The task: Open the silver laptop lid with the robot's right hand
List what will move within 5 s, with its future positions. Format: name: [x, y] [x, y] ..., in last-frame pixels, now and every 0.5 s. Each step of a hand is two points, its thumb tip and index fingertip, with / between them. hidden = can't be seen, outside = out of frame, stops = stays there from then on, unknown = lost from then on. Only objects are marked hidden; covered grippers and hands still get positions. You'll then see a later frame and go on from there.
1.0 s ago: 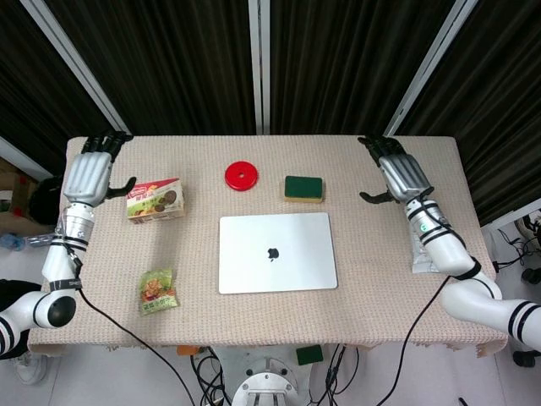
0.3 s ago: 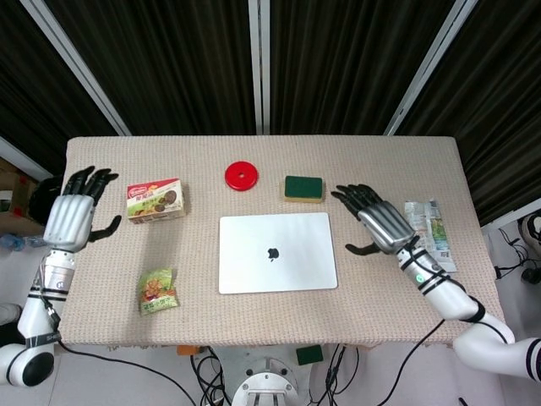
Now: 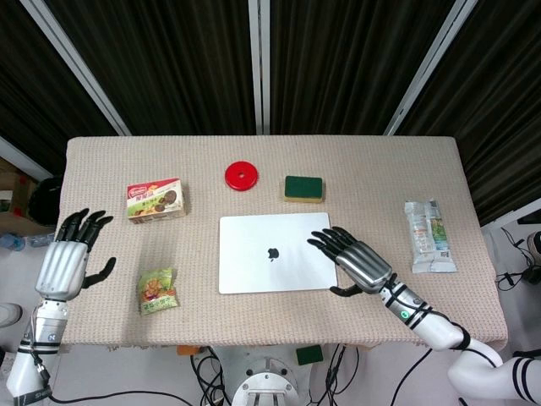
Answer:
silver laptop: [276, 253] [276, 253] [276, 252] [273, 236] [271, 228] [271, 225] [271, 226] [271, 228] [272, 231] [275, 211] [275, 206]
left robot hand: [114, 258]/[112, 217] [124, 286]/[123, 245] [119, 286]/[118, 246] [136, 293]/[137, 254] [169, 297]/[176, 261] [202, 287]/[217, 254] [210, 285]/[226, 254] [211, 286]/[229, 256] [210, 288]/[228, 258] stops
right robot hand: [330, 288]/[308, 240] [292, 296]/[264, 258] [272, 293]/[244, 255] [268, 272]/[243, 244] [266, 258]/[242, 229] [266, 248]/[244, 219] [265, 246]/[242, 218] [269, 235]/[249, 205] [285, 206]/[270, 171] [308, 169]/[301, 134] [314, 161]/[309, 128]

